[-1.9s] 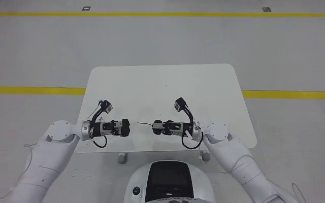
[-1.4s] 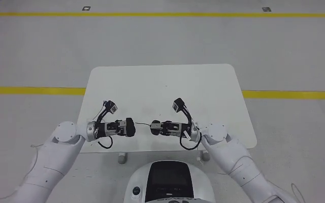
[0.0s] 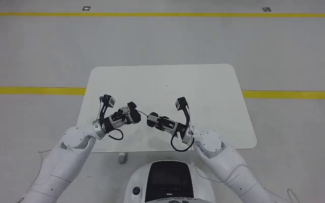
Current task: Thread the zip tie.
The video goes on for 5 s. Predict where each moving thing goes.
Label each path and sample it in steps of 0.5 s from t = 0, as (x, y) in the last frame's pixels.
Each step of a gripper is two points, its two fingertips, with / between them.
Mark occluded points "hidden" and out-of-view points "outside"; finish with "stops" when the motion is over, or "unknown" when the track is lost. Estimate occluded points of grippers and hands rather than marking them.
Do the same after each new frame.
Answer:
black zip tie: (144, 114) (145, 111) (147, 109) (145, 110) (143, 109) (141, 108) (138, 111) (138, 119) (139, 125) (139, 129) (139, 130)
robot's left gripper: (140, 115)/(134, 105) (142, 115)/(136, 104) (145, 112)/(142, 106) (146, 111)/(143, 106) (144, 108)/(142, 106) (144, 108)/(144, 108) (142, 111)/(142, 110) (140, 120)/(139, 120) (138, 130)/(138, 130) (142, 130)/(142, 130) (141, 132)/(141, 132)
robot's right gripper: (147, 117)/(147, 117) (149, 113)/(149, 113) (150, 112)/(150, 112) (147, 112)/(147, 112) (146, 116)/(146, 116) (146, 116)/(146, 116) (150, 114)/(149, 119) (158, 116)/(154, 125) (151, 109)/(152, 119) (146, 112)/(148, 119) (138, 114)/(141, 118)

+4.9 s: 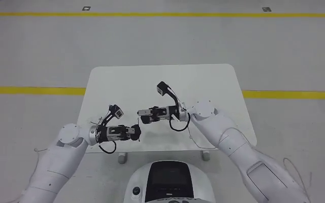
black zip tie: (139, 129) (139, 130) (140, 130) (140, 129) (141, 125) (143, 112) (142, 106) stops
robot's left gripper: (141, 131)/(141, 131) (142, 132)/(142, 132) (142, 132)/(142, 132) (142, 132)/(142, 131) (142, 133)/(138, 126) (137, 130)/(128, 119) (136, 119)/(123, 109) (137, 116)/(124, 107) (137, 115)/(124, 105) (137, 113)/(129, 106) (136, 111)/(133, 108)
robot's right gripper: (139, 113)/(142, 118) (136, 118)/(137, 118) (136, 120)/(137, 121) (137, 121)/(137, 121) (139, 117)/(139, 117) (143, 108)/(143, 109) (145, 97)/(145, 98) (145, 97)/(145, 97) (145, 98)/(145, 98) (147, 98)/(147, 98) (148, 98)/(148, 98)

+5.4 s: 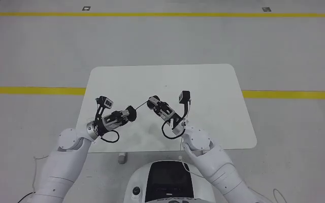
black zip tie: (142, 105) (142, 105) (141, 105) (139, 109) (135, 113) (136, 116) (138, 119) (140, 121) (141, 122) stops
robot's left gripper: (136, 111)/(135, 110) (136, 111)/(135, 110) (136, 111)/(136, 110) (134, 112)/(134, 112) (129, 117)/(129, 117) (132, 117)/(132, 117) (133, 121)/(133, 120) (137, 123)/(137, 123) (136, 126)/(136, 126) stops
robot's right gripper: (149, 97)/(149, 97) (149, 97)/(149, 98) (148, 98)/(148, 98) (149, 97)/(148, 103) (153, 101)/(150, 113) (154, 106)/(147, 121) (152, 107)/(142, 125) (151, 109)/(141, 128) (151, 112)/(141, 130) (145, 115)/(139, 127) (142, 118)/(138, 126)

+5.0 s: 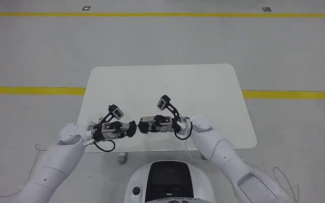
black zip tie: (142, 124) (142, 125) (142, 125) (142, 125) (142, 125) (143, 125) (145, 125) (146, 124) (148, 123) stops
robot's left gripper: (137, 127)/(137, 127) (138, 127)/(138, 127) (138, 127)/(138, 127) (138, 127)/(138, 127) (139, 127)/(139, 127) (139, 127)/(138, 127) (140, 132)/(134, 122) (135, 126)/(121, 110) (126, 121)/(119, 108) (122, 118)/(118, 105) (106, 118)/(105, 103)
robot's right gripper: (142, 118)/(138, 126) (140, 121)/(139, 125) (139, 123)/(138, 126) (139, 125)/(139, 126) (139, 125)/(139, 126) (139, 125)/(139, 125) (139, 125)/(139, 125) (140, 121)/(140, 121) stops

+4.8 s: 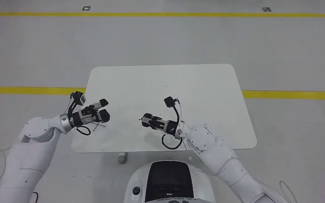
robot's left gripper: (109, 116)/(106, 101) (103, 118)/(106, 107) (97, 119)/(106, 111) (80, 120)/(101, 117) (77, 121)/(101, 120) (77, 120)/(102, 123) (80, 118)/(102, 121) (90, 124)/(100, 125) (92, 125)/(103, 126) (91, 124)/(101, 126) (94, 125)/(102, 126)

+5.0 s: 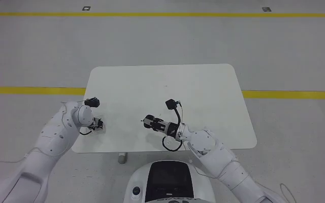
black zip tie: (150, 122) (150, 122) (150, 122) (150, 122) (150, 122) (145, 120) (143, 119) (143, 118) (143, 118) stops
black zip tie: (97, 125) (96, 124) (95, 124) (92, 122) (93, 119) (104, 108) (111, 102) (115, 99) (116, 98) stops
robot's left gripper: (94, 125)/(102, 126) (98, 125)/(98, 125) (96, 124)/(96, 124) (92, 122)/(92, 122) (94, 118)/(94, 118) (103, 107)/(103, 107) (110, 102)/(110, 102) (115, 97)/(116, 97) (118, 98)/(118, 98) (116, 99)/(117, 99) (121, 99)/(121, 99)
robot's right gripper: (143, 120)/(143, 120) (143, 120)/(143, 120) (143, 120)/(143, 120) (143, 120)/(143, 120) (143, 120)/(143, 120) (137, 117)/(137, 117) (136, 114)/(136, 114) (136, 115)/(137, 115) (139, 112)/(139, 112) (139, 113)/(139, 113) (140, 110)/(141, 110)

